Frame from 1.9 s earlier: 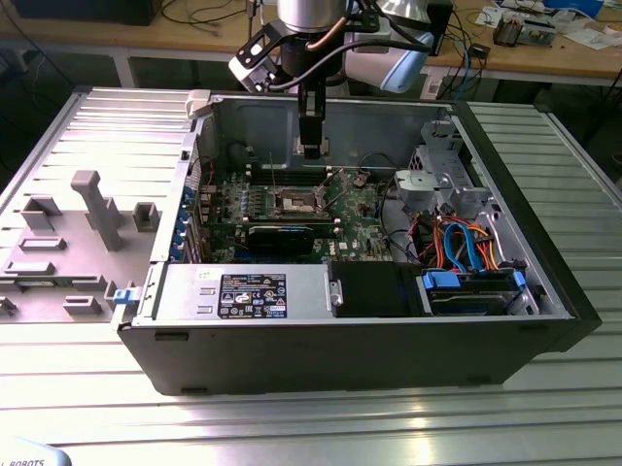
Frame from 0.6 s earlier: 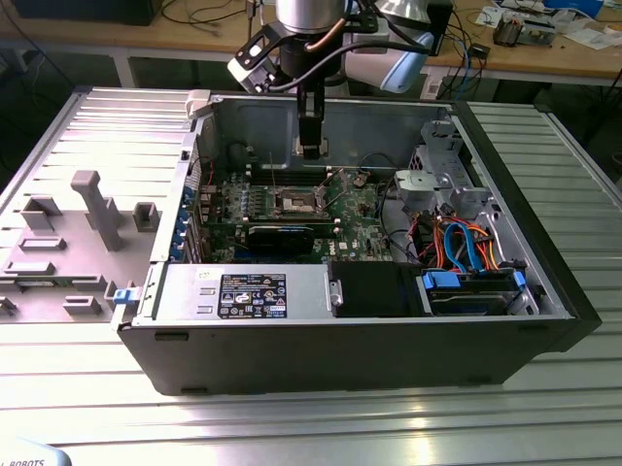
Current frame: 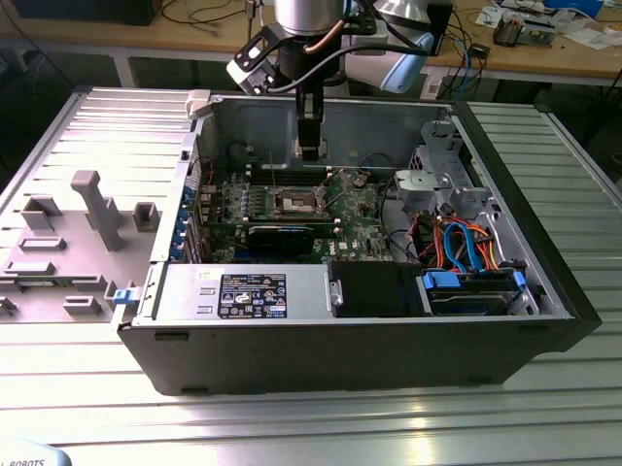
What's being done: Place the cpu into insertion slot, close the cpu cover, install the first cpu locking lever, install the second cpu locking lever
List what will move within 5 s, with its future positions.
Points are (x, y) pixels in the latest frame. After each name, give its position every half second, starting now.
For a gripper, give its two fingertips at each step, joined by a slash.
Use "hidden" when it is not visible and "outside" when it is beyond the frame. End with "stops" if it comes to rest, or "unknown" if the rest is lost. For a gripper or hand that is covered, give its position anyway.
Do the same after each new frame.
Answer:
square silver CPU: (310, 149) (309, 151) (309, 152) (308, 152) (306, 156) (303, 161) (303, 164) stops
gripper: (310, 158)/(311, 139) (310, 160)/(310, 141) (309, 162)/(310, 143) (309, 162)/(310, 143) (307, 165)/(308, 145) (305, 170)/(305, 151) (305, 174)/(303, 154) stops

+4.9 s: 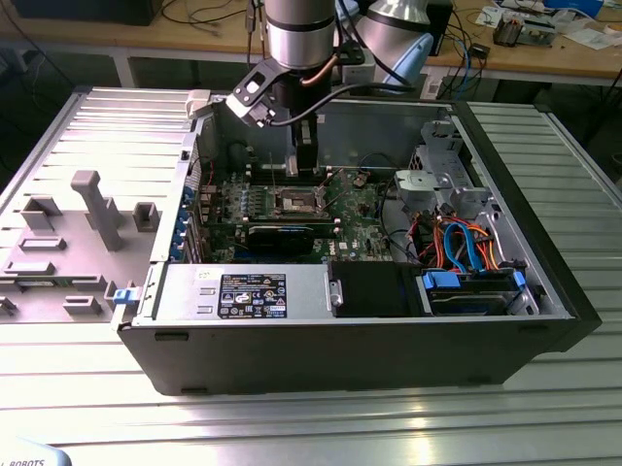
square silver CPU: (303, 167) (303, 170) (302, 175) (301, 180) (301, 180) (301, 181) (301, 181) (301, 184) (300, 187) (299, 191) (299, 195)
gripper: (305, 176)/(303, 157) (305, 180)/(302, 161) (304, 185)/(302, 166) (304, 190)/(302, 171) (304, 192)/(302, 173) (304, 192)/(302, 173) (304, 192)/(302, 173) (303, 194)/(302, 175) (304, 198)/(302, 179) (303, 202)/(302, 183) (302, 206)/(300, 187)

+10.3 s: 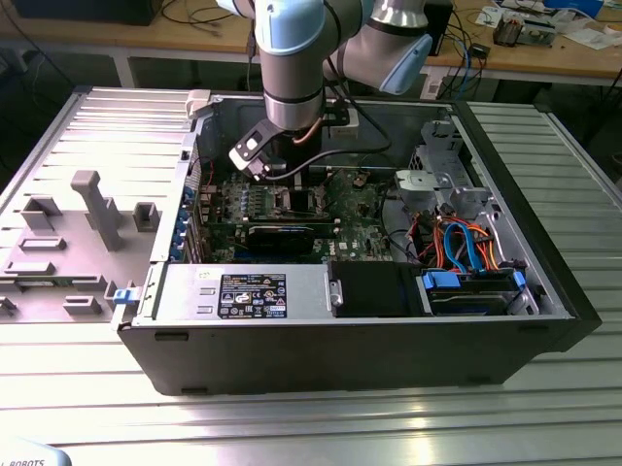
gripper: (300, 214)/(299, 193) (300, 214)/(299, 192) (300, 213)/(299, 192) (300, 213)/(299, 191) (300, 211)/(299, 189) (300, 211)/(299, 189) (300, 213)/(299, 191) (300, 211)/(299, 189) (300, 206)/(299, 186) (300, 199)/(299, 192) (299, 196)/(299, 196)

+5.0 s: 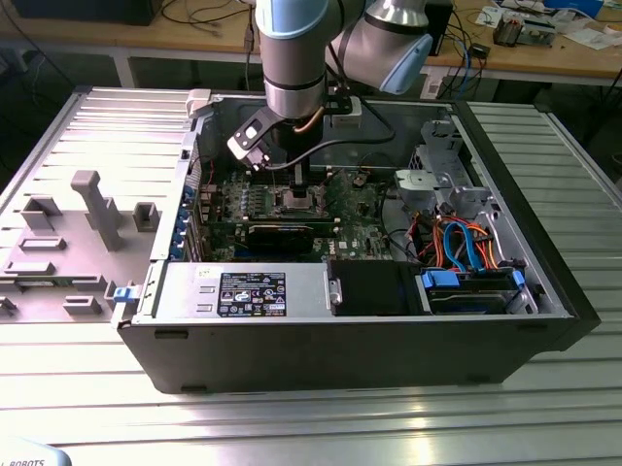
gripper: (299, 196)/(299, 196) (299, 196)/(299, 196) (299, 196)/(299, 196) (300, 195)/(300, 195) (299, 191)/(299, 191) (299, 186)/(299, 185) stops

